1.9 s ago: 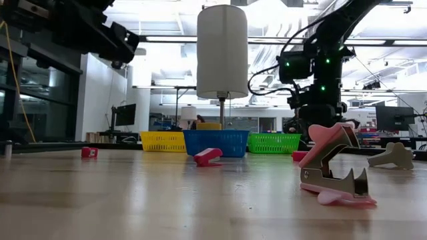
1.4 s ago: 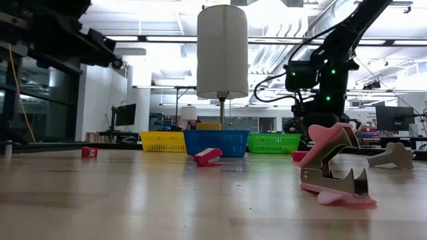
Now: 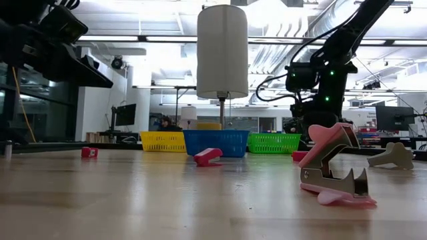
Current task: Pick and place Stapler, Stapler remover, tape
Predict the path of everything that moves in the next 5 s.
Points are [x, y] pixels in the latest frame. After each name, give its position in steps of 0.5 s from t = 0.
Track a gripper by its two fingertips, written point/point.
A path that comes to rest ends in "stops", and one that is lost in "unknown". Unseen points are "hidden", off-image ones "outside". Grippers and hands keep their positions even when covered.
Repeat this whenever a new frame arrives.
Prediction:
small black stapler: hidden hidden hidden [289, 137] [278, 119] [277, 113] [279, 123] [279, 132] hidden hidden hidden
robot's right gripper: [319, 157]/[321, 156] [317, 156]/[318, 155] [311, 155]/[312, 154] [285, 141]/[286, 141] [272, 118]/[274, 118] [275, 112]/[278, 112] [275, 124]/[278, 124] [277, 133]/[281, 133] [275, 133]/[281, 134] [274, 133]/[283, 134] [276, 126]/[285, 128]

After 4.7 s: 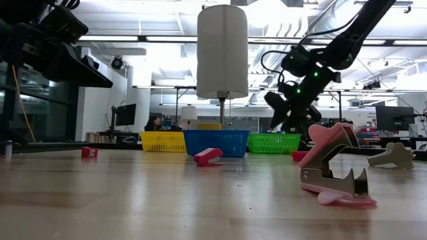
robot's right gripper: [271, 127]/[280, 129] [280, 125]/[289, 127] [288, 132]/[295, 132] [304, 149]/[310, 149] [307, 150]/[311, 150] [315, 153]/[318, 153] [319, 151]/[328, 155] [311, 133]/[321, 137] [304, 149]/[314, 151] [306, 164]/[316, 164] [311, 167]/[320, 165]

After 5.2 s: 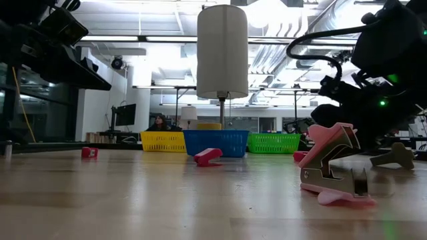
robot's right gripper: [310, 168]/[319, 165] [305, 167]/[319, 163] [296, 164]/[311, 162] [298, 164]/[306, 163] [291, 151]/[296, 151] [278, 113]/[283, 113] [274, 113]/[278, 114] [276, 128]/[280, 129] [277, 131]/[282, 133] [278, 131]/[284, 133] [281, 123]/[287, 125]

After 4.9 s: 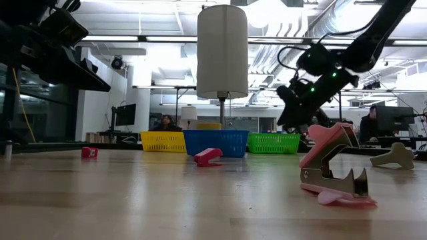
robot's right gripper: [278, 124]/[283, 127] [285, 109]/[289, 112] [281, 104]/[282, 107] [288, 104]/[284, 107] [271, 132]/[263, 133] [250, 152]/[241, 149] [218, 152]/[210, 147] [220, 153]/[210, 148] [219, 153]/[210, 148] [218, 154]/[210, 151] [212, 168]/[205, 164]

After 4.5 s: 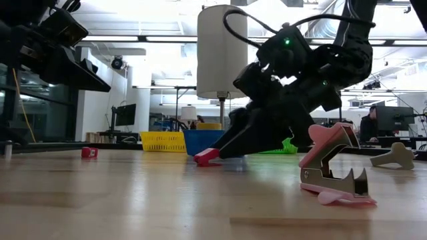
small pink stapler: [207, 157] [207, 157] [206, 157] [209, 157] [227, 141] [252, 116] [269, 107] [277, 112] [279, 119] [279, 125] hidden
robot's right gripper: [218, 154]/[210, 151] [212, 168]/[205, 164] [214, 172]/[210, 170] [211, 167]/[210, 168] [225, 156]/[225, 157] [252, 115]/[254, 116] [267, 110]/[270, 109] [280, 116]/[284, 116] [275, 115]/[279, 115] [276, 128]/[279, 128] [273, 127]/[280, 128]

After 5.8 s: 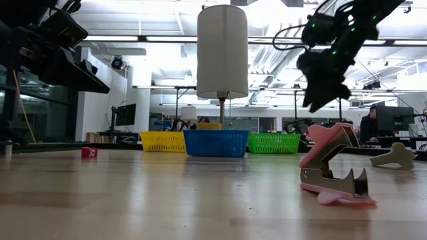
robot's right gripper: [302, 107]/[308, 112] [322, 102]/[325, 109] [348, 99]/[348, 107] [358, 111]/[357, 119] [359, 126]/[356, 129] [381, 133]/[372, 135] [399, 149]/[390, 144] [414, 167]/[405, 161] [419, 166]/[411, 161] [421, 166]/[415, 162] [404, 165]/[400, 162]

